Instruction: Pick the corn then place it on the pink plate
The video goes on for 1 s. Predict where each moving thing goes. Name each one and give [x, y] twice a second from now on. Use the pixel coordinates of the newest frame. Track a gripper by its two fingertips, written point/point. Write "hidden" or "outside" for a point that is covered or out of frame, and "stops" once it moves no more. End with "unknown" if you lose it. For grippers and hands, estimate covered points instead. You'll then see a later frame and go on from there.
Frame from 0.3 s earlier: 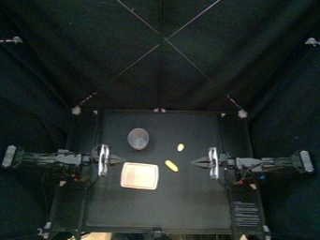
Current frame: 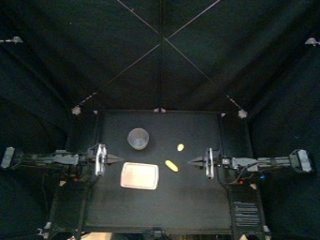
right gripper: [187, 162]/[187, 161] [181, 167]/[181, 163] [170, 170]/[176, 163]

